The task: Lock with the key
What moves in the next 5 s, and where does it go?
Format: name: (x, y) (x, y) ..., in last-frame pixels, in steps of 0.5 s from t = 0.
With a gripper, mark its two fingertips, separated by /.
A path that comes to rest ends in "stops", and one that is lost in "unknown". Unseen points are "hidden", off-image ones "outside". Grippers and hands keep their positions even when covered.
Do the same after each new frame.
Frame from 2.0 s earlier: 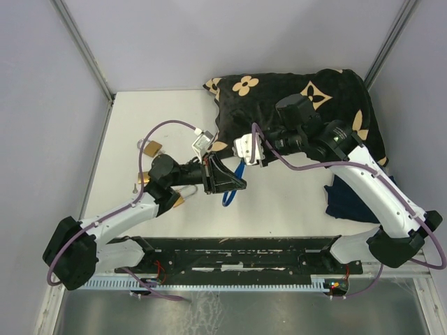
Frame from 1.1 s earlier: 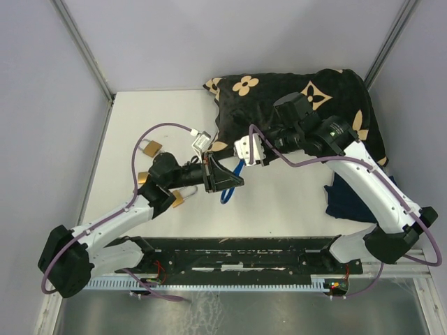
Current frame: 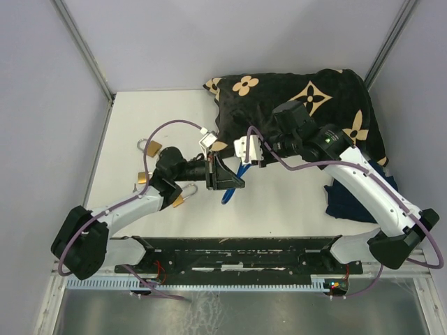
blue cable lock: (233, 177) (231, 177) (231, 177) (229, 174) (219, 171) (211, 162) (207, 153) (207, 149) (210, 150) (211, 156) (210, 156)
keys on ring: hidden hidden (240, 155) (235, 151) (229, 150) (229, 141) (232, 132) (234, 125) (236, 125) (236, 129) (237, 131)
robot's left gripper: (244, 182)/(244, 182) (241, 188)/(241, 188) (239, 185)/(239, 185) (237, 181)/(237, 181) (234, 182)/(234, 182) (232, 165)/(233, 165) (236, 155)/(237, 155) (236, 147)/(236, 147) (239, 148)/(240, 148) (232, 145)/(246, 155) (243, 149)/(250, 154)
robot's right gripper: (250, 157)/(248, 151) (246, 161)/(244, 155) (245, 161)/(243, 154) (248, 172)/(242, 147) (249, 167)/(245, 138) (235, 154)/(239, 137) (227, 144)/(231, 135) (226, 140)/(228, 134) stops

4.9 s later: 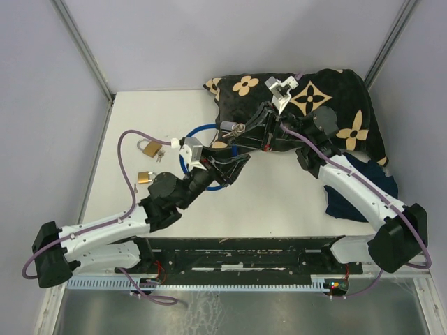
blue cable lock: (210, 156) (210, 158) (209, 157) (202, 165) (201, 168) (202, 169) (202, 170) (200, 168) (198, 167) (197, 167) (192, 166)
keys on ring: (237, 131) (237, 133) (241, 134) (244, 156) (247, 163) (249, 165) (249, 165) (246, 154) (245, 146) (246, 144) (241, 144)
robot's left gripper: (241, 147)/(249, 154) (243, 146)/(250, 151) (246, 150)/(247, 151) (234, 163)/(235, 164) (237, 170)/(238, 171) (237, 169)/(238, 170) (235, 170)/(237, 171) (232, 162)/(233, 163) (231, 157)/(232, 158) (228, 155)/(229, 156) (227, 153)/(228, 154)
robot's right gripper: (228, 137)/(228, 137) (228, 139)/(228, 139) (231, 147)/(230, 139) (267, 174)/(269, 151) (242, 152)/(247, 140) (238, 156)/(241, 149) (240, 158)/(244, 146) (245, 156)/(254, 144) (236, 151)/(248, 141) (247, 146)/(260, 136) (256, 146)/(268, 132)

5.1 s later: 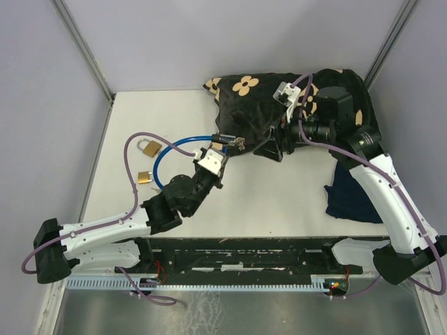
keys on ring: (240, 144) (242, 148) (240, 141) (240, 140) (240, 138) (240, 135) (240, 135) (240, 135) (240, 135) (238, 136) (247, 151)
robot's right gripper: (254, 150)/(263, 134) (244, 153)/(246, 136) (238, 150)/(241, 138) (238, 151)/(240, 140) (237, 150)/(239, 144) (237, 145)/(237, 145) (235, 141)/(235, 141) (236, 136)/(236, 136) (240, 130)/(240, 130) (244, 133)/(244, 134) (260, 150)/(263, 130)

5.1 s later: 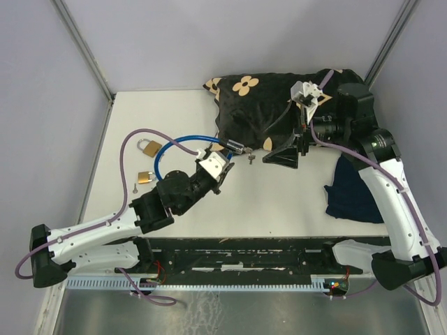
blue cable lock: (196, 164) (205, 167) (205, 169) (204, 170) (200, 172) (200, 173) (200, 171) (200, 168) (199, 166) stops
keys on ring: (250, 155) (259, 170) (260, 169) (257, 168) (252, 169) (249, 166) (247, 165) (244, 163) (244, 161) (245, 158) (244, 151)
robot's left gripper: (232, 161)/(233, 162) (241, 171)/(242, 172) (240, 170)/(241, 172) (238, 170)/(239, 172) (233, 174)/(234, 175) (235, 177)/(236, 178) (234, 170)/(235, 171) (233, 170)/(234, 171) (233, 170)/(234, 171) (232, 166)/(233, 167) (232, 160)/(233, 161)
robot's right gripper: (263, 157)/(264, 133) (242, 159)/(245, 144) (242, 158)/(244, 153) (239, 158)/(241, 154) (232, 160)/(234, 155) (233, 159)/(234, 155) (246, 143)/(250, 133) (234, 150)/(235, 147) (237, 147)/(240, 139) (250, 152)/(252, 144) (245, 145)/(247, 138)

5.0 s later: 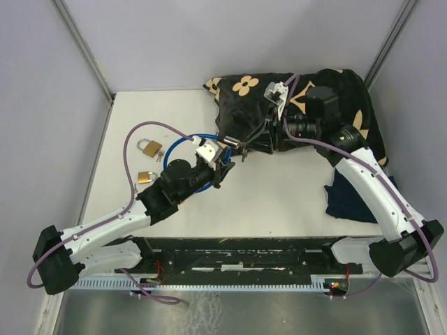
blue cable lock: (199, 163) (199, 164) (199, 164) (201, 165) (205, 167) (208, 167) (212, 163) (214, 161) (215, 161) stops
keys on ring: (244, 151) (244, 149) (244, 148) hidden hidden hidden hidden hidden hidden (263, 150) (264, 151)
robot's left gripper: (232, 160)/(233, 161) (233, 161)/(234, 162) (234, 160)/(235, 160) (234, 161)/(235, 162) (238, 165)/(239, 166) (243, 168)/(244, 168) (247, 167)/(248, 167) (246, 171)/(246, 171) stops
robot's right gripper: (245, 145)/(247, 139) (244, 140)/(245, 137) (243, 142)/(244, 140) (243, 143)/(243, 143) (246, 147)/(246, 147) (251, 143)/(251, 143) (254, 141)/(254, 141) (255, 142)/(255, 142) (258, 142)/(258, 142) (261, 141)/(261, 141) (263, 145)/(263, 145)

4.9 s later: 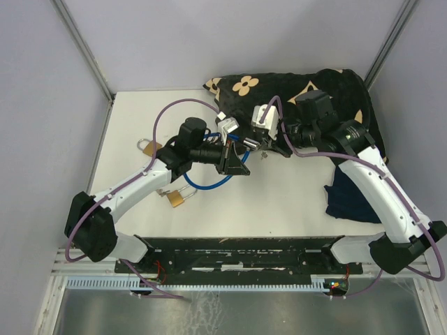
blue cable lock: (217, 160) (217, 156) (210, 153) (201, 159) (206, 163) (204, 160) (204, 160) (197, 160) (190, 153) (192, 153) (200, 156)
keys on ring: (264, 152) (262, 148) (254, 143) (240, 142) (248, 159) (249, 156) (249, 154) (244, 153) (236, 148) (239, 146) (251, 151)
robot's left gripper: (248, 171)/(249, 172) (248, 164)/(249, 164) (242, 160)/(243, 160) (225, 163)/(226, 163) (236, 170)/(237, 171) (235, 165)/(236, 166) (234, 164)/(235, 165) (230, 159)/(231, 160) (223, 147)/(225, 148) (228, 147)/(229, 148) (234, 157)/(235, 158)
robot's right gripper: (262, 145)/(262, 145) (266, 141)/(266, 141) (261, 142)/(261, 142) (261, 143)/(261, 142) (251, 144)/(256, 134) (247, 149)/(252, 140) (246, 148)/(249, 145) (242, 145)/(242, 145) (234, 141)/(234, 141) (239, 136)/(239, 136) (248, 146)/(248, 146)

